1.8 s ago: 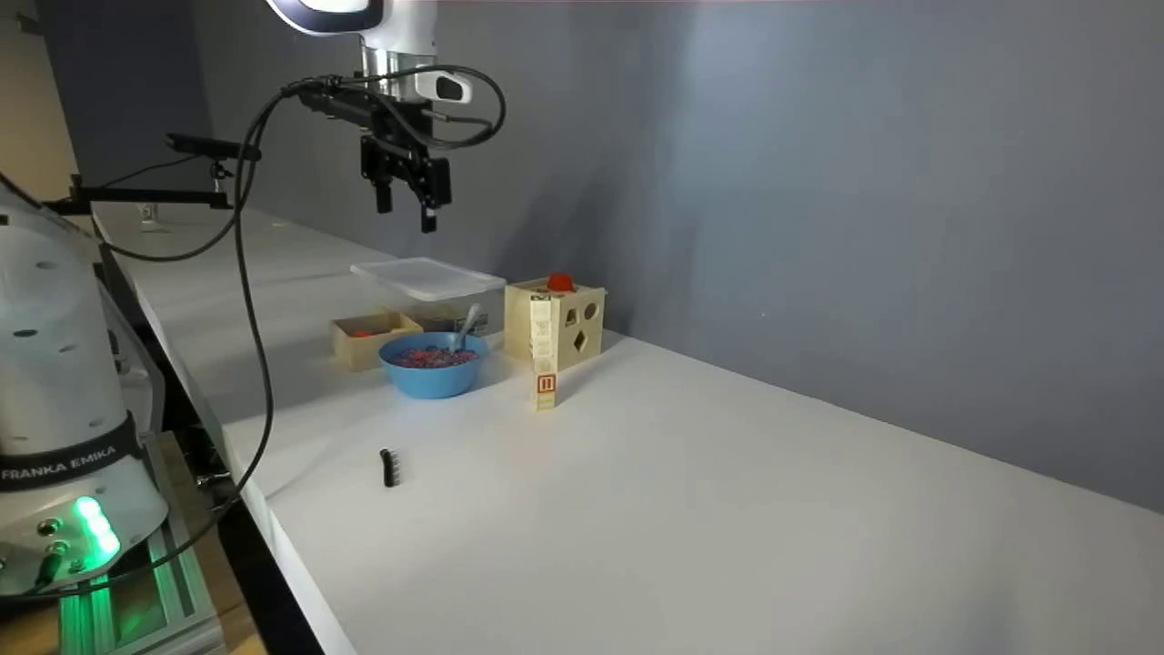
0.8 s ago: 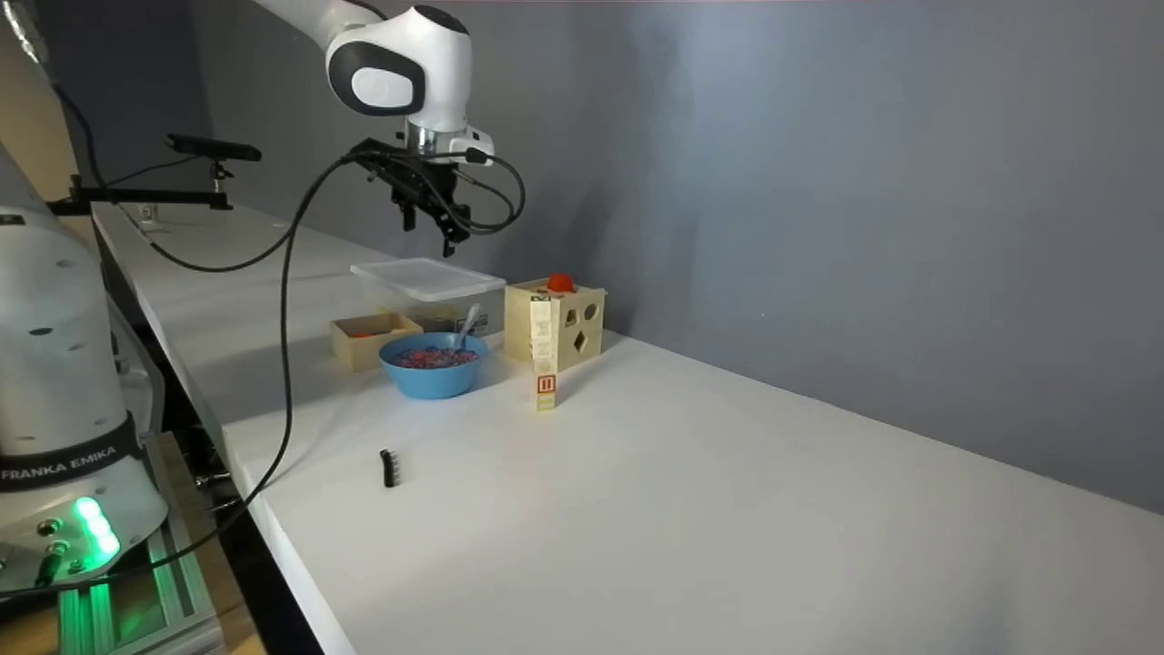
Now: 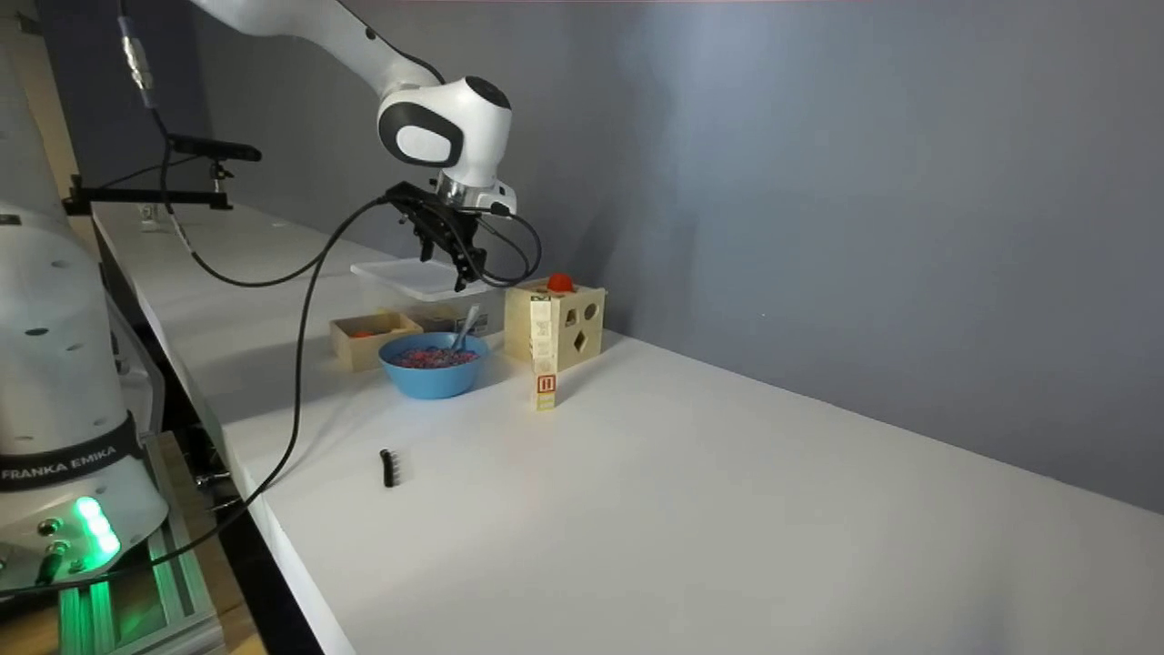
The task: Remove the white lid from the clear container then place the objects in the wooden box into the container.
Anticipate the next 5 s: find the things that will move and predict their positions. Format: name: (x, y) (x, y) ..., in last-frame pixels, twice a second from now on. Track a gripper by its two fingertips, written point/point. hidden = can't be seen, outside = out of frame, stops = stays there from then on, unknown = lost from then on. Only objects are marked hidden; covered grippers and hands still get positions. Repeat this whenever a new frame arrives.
gripper: (458, 289)/(427, 262) (467, 298)/(437, 270) (466, 296)/(438, 266) (468, 299)/(441, 269) (469, 295)/(442, 265) (468, 288)/(441, 257) (459, 281)/(443, 264) (461, 264)/(460, 263) (481, 281)/(481, 281) (472, 295)/(471, 295) (466, 286)/(466, 286)

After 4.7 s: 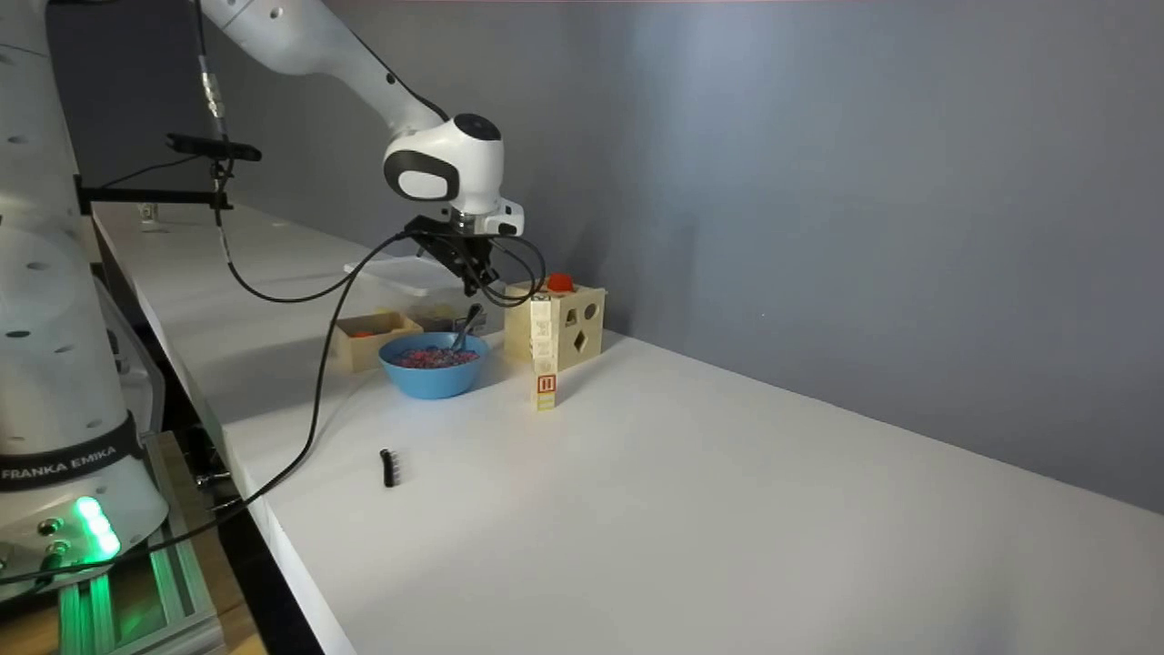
gripper: (470, 294)/(470, 294) (463, 283)/(463, 282) (460, 284)/(459, 284) (460, 288)/(460, 288) (457, 290)/(457, 289) (443, 286)/(443, 286) (445, 284)/(445, 284) stops

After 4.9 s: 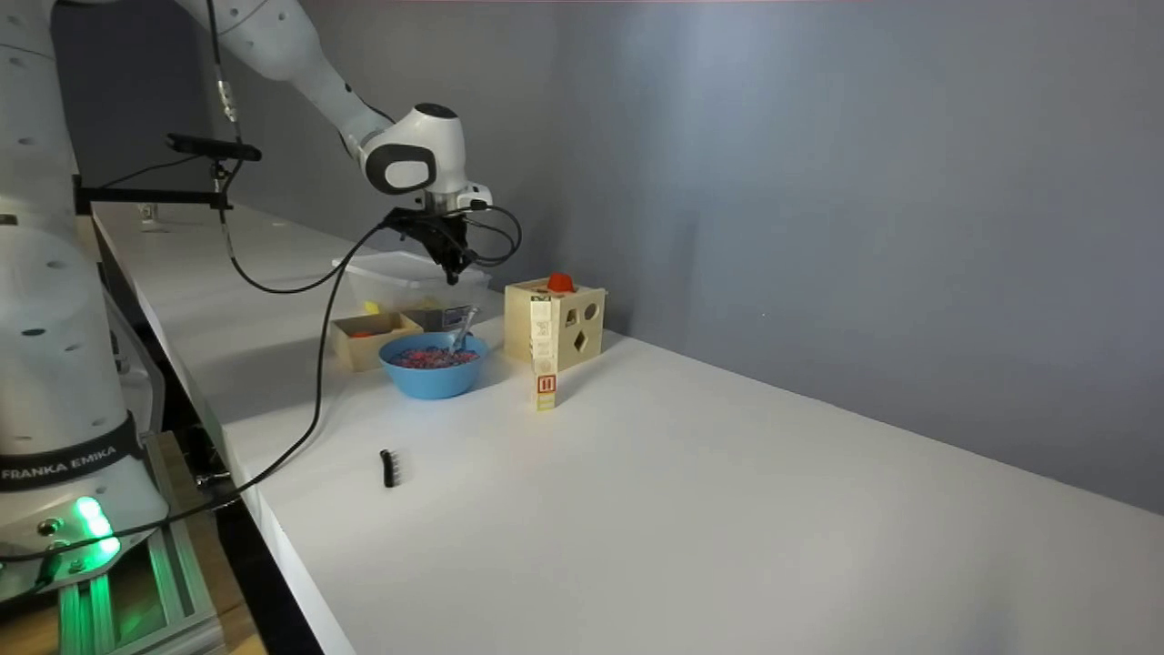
gripper: (453, 282)/(453, 282) (456, 270)/(455, 270) (452, 274)/(452, 274) (448, 280)/(447, 280) (443, 282)/(443, 282) (442, 283)/(442, 282) (446, 289)/(436, 286) (456, 305)/(428, 295) (463, 301)/(445, 295) (489, 303)/(486, 302) (498, 307)/(494, 306)

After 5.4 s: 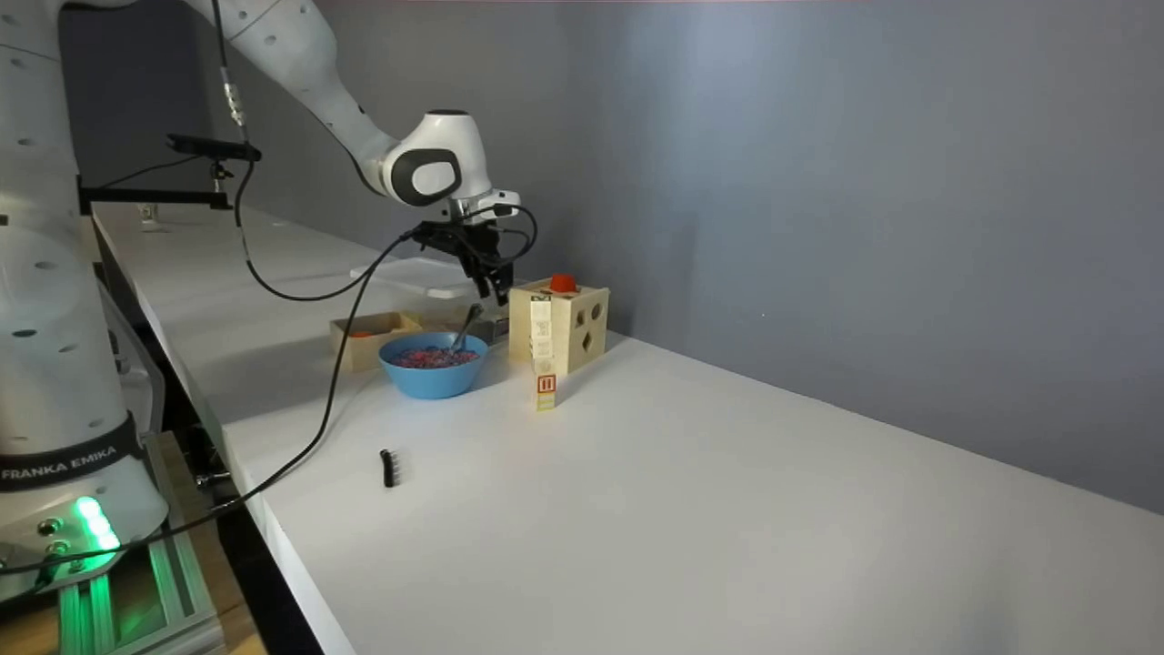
white lid: (426, 277) (432, 277) (433, 277) (432, 276) (430, 275) (420, 272) (407, 268) (394, 265) (386, 268) (379, 273) (373, 278)
gripper: (503, 302)/(486, 296) (509, 280)/(482, 271) (500, 280)/(485, 275) (485, 288)/(484, 288) (477, 297)/(477, 297) (461, 295)/(461, 295) (449, 294)/(449, 294) (439, 290)/(438, 290) (457, 296)/(441, 290) (484, 266)/(454, 253) (475, 251)/(443, 236)

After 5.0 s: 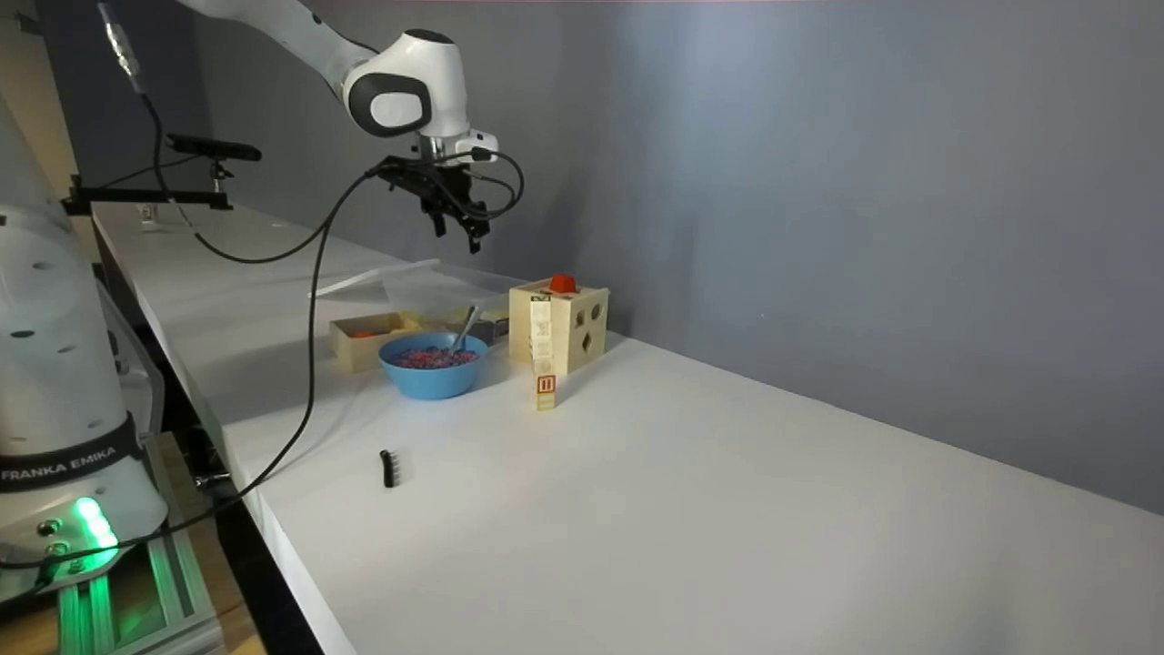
gripper: (475, 251)/(443, 236) (466, 256)/(434, 240) (422, 273)/(391, 250) (372, 300)/(349, 269) (365, 312)/(340, 285) (382, 318)/(358, 295) (384, 319)/(362, 298) (387, 326)/(371, 309) (383, 340)/(372, 322) (389, 346)/(384, 336) (386, 344)/(385, 342)

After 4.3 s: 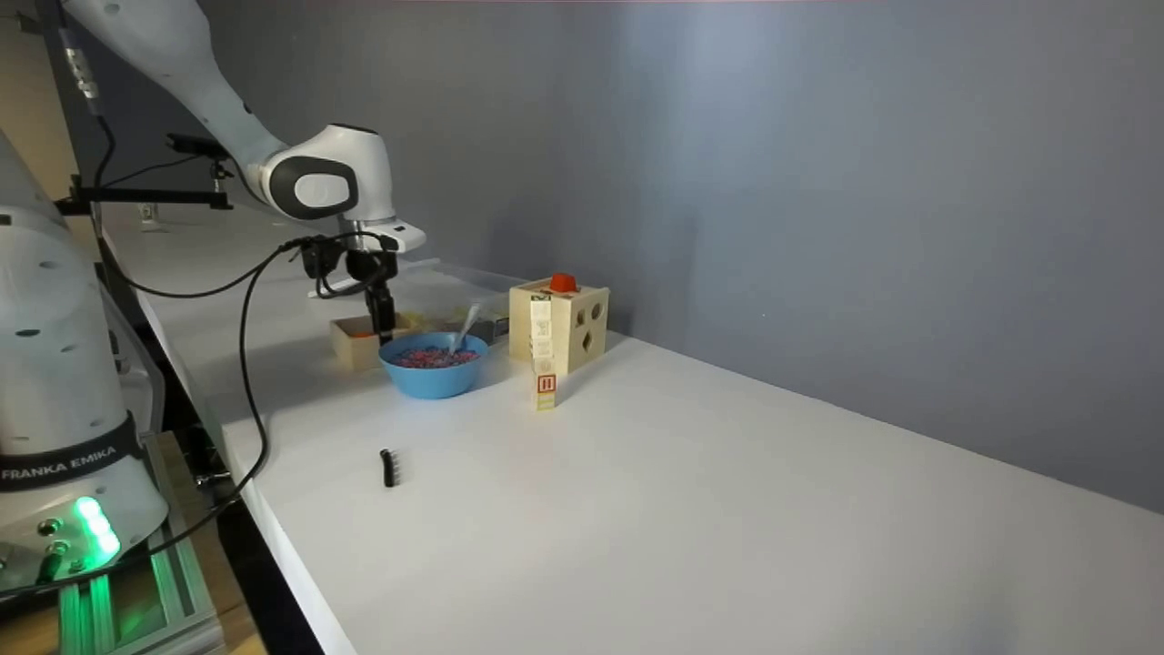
open wooden box: (376, 340) (374, 331) (372, 321) (370, 270) (417, 227) (451, 233) (469, 240) (486, 232) (495, 223) (473, 225) (457, 219)
orange toy piece: (362, 337) hidden hidden hidden hidden hidden hidden (484, 239) (492, 228) (473, 228) (455, 220)
yellow toy piece: hidden hidden hidden hidden hidden hidden hidden (471, 234) (479, 227) (462, 236) (446, 241)
gripper: (388, 345)/(381, 331) (387, 347)/(386, 343) (382, 333)/(381, 332) (380, 278)/(379, 277) (425, 222)/(424, 221) (470, 239)/(468, 239) (493, 234)/(491, 234) (500, 233)/(498, 233) (522, 207)/(519, 208) (486, 208)/(485, 209) (462, 190)/(461, 192)

